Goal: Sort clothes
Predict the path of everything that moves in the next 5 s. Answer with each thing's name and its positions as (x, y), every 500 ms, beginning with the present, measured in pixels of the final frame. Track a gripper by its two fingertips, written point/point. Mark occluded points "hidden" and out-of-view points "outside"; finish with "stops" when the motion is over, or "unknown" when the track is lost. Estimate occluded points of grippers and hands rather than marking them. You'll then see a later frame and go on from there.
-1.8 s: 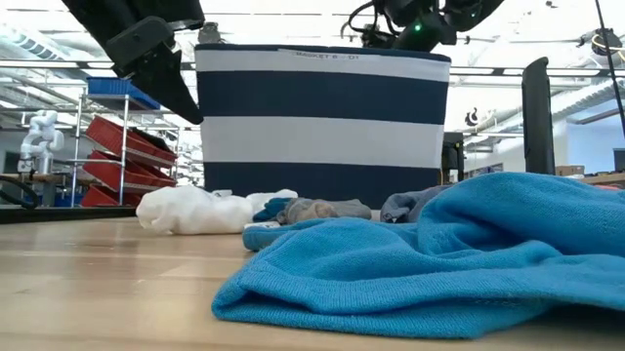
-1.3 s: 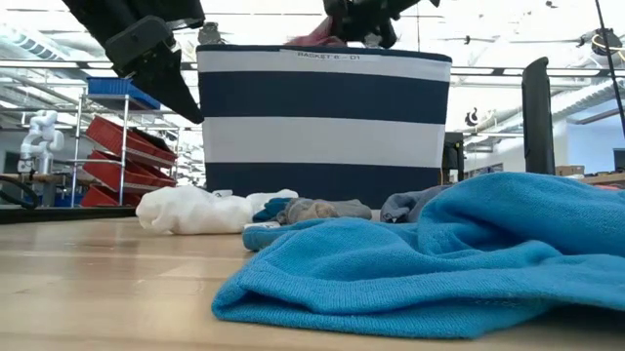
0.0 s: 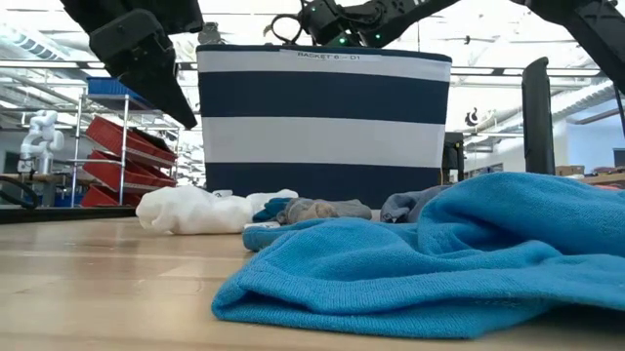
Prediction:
turquoise pants: (449, 259) (449, 259) (449, 259) (449, 259) (449, 259) (449, 259) (449, 259) (450, 260) (423, 245) (355, 207) (287, 169)
robot's left gripper: (196, 122)/(196, 122) (196, 122)/(196, 122) (196, 122)/(196, 122) (190, 127)/(189, 125) (190, 120)/(190, 114) (225, 85)/(224, 75) (229, 80)/(226, 72) (229, 79)/(227, 71) (229, 79)/(227, 71) (252, 23)/(247, 4) (256, 1)/outside
robot's right gripper: (262, 108)/(262, 109) (265, 82)/(277, 94) (293, 41)/(305, 55) (341, 9)/(347, 30) (508, 1)/(489, 34) outside (608, 125)/(604, 170) outside (603, 215)/(600, 219) (333, 33)/(333, 34) (299, 22)/(299, 22)

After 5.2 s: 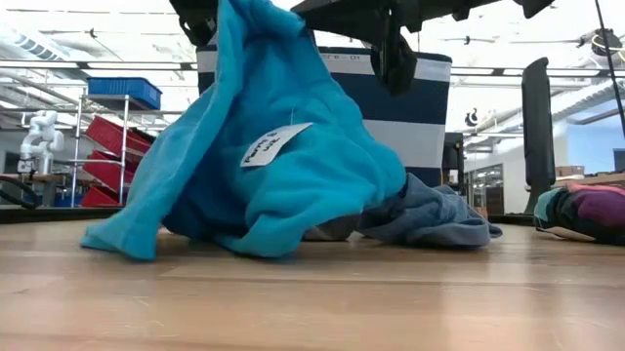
turquoise pants: (260, 154) (283, 137) (286, 133) (283, 140) (280, 150) (275, 157) (272, 158) (269, 158) (263, 156) (250, 140) (251, 132)
robot's left gripper: (257, 5)/outside (258, 17)/outside (257, 21)/(252, 2) (254, 18)/(254, 17) (255, 19)/(255, 19) (255, 22)/(255, 22) (255, 23)/(255, 22) (253, 27)/(253, 26) (253, 29)/(252, 28) (252, 28)/(251, 26) (260, 9)/(260, 7)
robot's right gripper: (298, 16)/(298, 16) outside outside outside outside/(308, 11) (397, 59)/(407, 95) (410, 148)/(430, 184) (355, 152)/(376, 187) (363, 172)/(376, 188) (312, 75)/(313, 76) (283, 38)/(283, 38)

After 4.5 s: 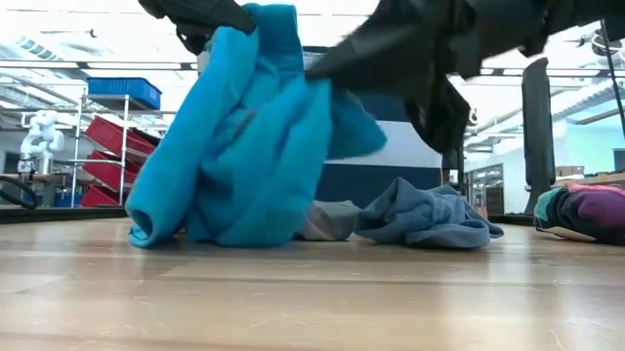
turquoise pants: (250, 140) (251, 132) (250, 140) (251, 142) (248, 145) (249, 146) (248, 147) (247, 149) (252, 119) (269, 51) (327, 3)
robot's left gripper: (252, 28)/(251, 26) (260, 9)/(260, 7) (275, 32)/(275, 29) (278, 34)/(278, 32) (278, 35)/(278, 32) (281, 28)/(281, 26) (281, 29)/(281, 27) (279, 39)/(280, 20) (231, 39)/(230, 19) (202, 64)/(201, 50) (204, 64)/(203, 51)
robot's right gripper: (312, 75)/(313, 76) (283, 38)/(283, 38) (277, 31)/(277, 31) (276, 33)/(277, 37) (267, 26)/(275, 48) (267, 29)/(276, 50) (270, 39)/(273, 47) (272, 49)/(272, 50) (272, 43)/(272, 43) outside outside

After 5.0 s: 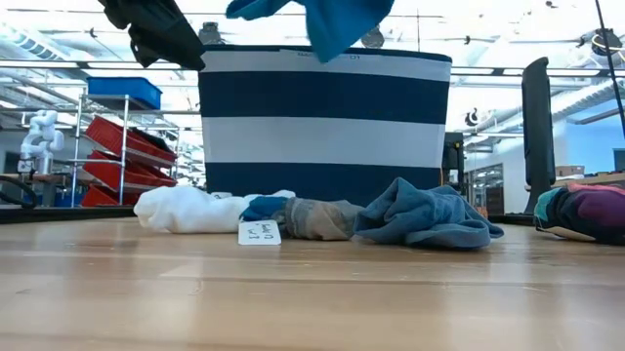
turquoise pants: (327, 3) (350, 2) hidden hidden hidden hidden hidden hidden hidden hidden hidden
robot's right gripper: outside outside outside (356, 83)/(356, 83) (353, 90)/(353, 90) (360, 75)/(367, 77) (371, 52)/(379, 55) (343, 109)/(352, 109) (321, 174)/(331, 176) (316, 123)/(325, 128) (333, 20)/(340, 31)

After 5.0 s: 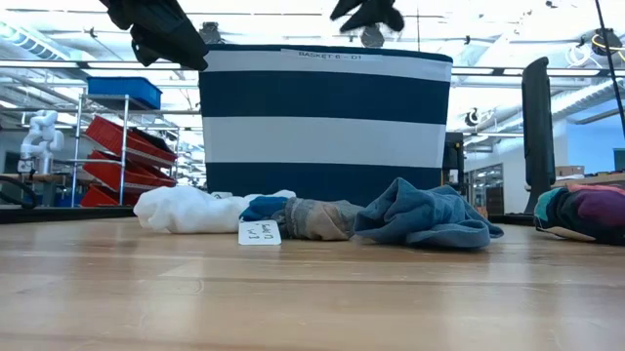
white socks: (211, 211) (211, 211) (211, 211) (212, 211) (214, 212) (215, 205) (217, 165) (246, 122) (288, 96) (311, 107) (344, 89)
robot's left gripper: (206, 64)/(206, 51) (206, 64)/(206, 51) (207, 66)/(207, 53) (209, 144)/(211, 141) (205, 194)/(207, 196) (204, 230)/(205, 232) (174, 218)/(174, 217) (241, 57)/(241, 55) (263, 48)/(262, 46) (288, 63)/(287, 61) (313, 40)/(312, 37)
robot's right gripper: (333, 20)/(340, 31) outside outside outside/(424, 28) (441, 10)/(419, 41) (442, 15)/(421, 46) (443, 20)/(421, 50) outside outside/(339, 13) outside (340, 18)/(335, 36)

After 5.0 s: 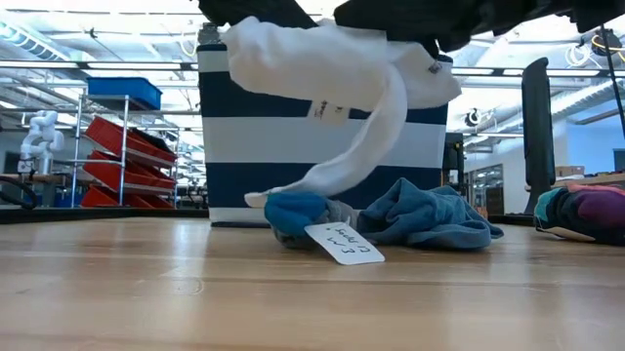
white socks: (344, 89) (348, 92) (388, 49) (383, 28) (363, 50) (368, 58) stops
robot's left gripper: (313, 40)/(312, 37) (328, 18)/(327, 15) (303, 33)/(300, 22) outside outside outside outside (282, 7)/outside stops
robot's right gripper: (340, 18)/(335, 36) (337, 45)/(334, 61) outside outside (328, 62)/(330, 64) (343, 71)/(351, 75) (340, 36)/(344, 48) outside (453, 100)/(430, 117) (421, 171)/(406, 169) (426, 247)/(412, 236)

